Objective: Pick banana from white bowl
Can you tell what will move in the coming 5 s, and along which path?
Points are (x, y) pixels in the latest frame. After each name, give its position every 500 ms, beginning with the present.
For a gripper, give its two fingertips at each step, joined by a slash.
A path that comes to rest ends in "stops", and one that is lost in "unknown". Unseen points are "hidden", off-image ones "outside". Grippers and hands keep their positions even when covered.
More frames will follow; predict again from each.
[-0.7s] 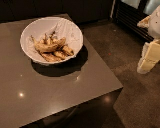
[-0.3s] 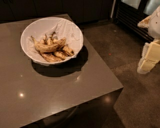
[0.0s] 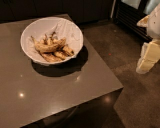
robot gripper: (140, 72)/(137, 24) (126, 65)/(120, 19) (118, 60)/(110, 15) (110, 56)/(101, 13) (97, 51)/(88, 10) (89, 48)/(78, 8) (86, 46)/(77, 6) (77, 42)/(66, 6) (69, 43)/(58, 11) (65, 45)/(54, 17) (62, 46)/(53, 25)

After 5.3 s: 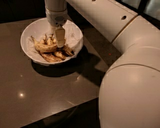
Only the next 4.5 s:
spotted ripe banana: (49, 47) (49, 47) (49, 47) (49, 47) (49, 47) (48, 44) (52, 44) (52, 44) (50, 44) (49, 51)
robot gripper: (60, 47)/(53, 31) (62, 51)/(53, 33) (62, 55)/(53, 37) (60, 52)/(54, 39) (59, 50)/(55, 40) (58, 47)/(55, 39) (60, 48)/(56, 40) (61, 49)/(57, 39) (61, 49)/(56, 39) (61, 58)/(56, 45)

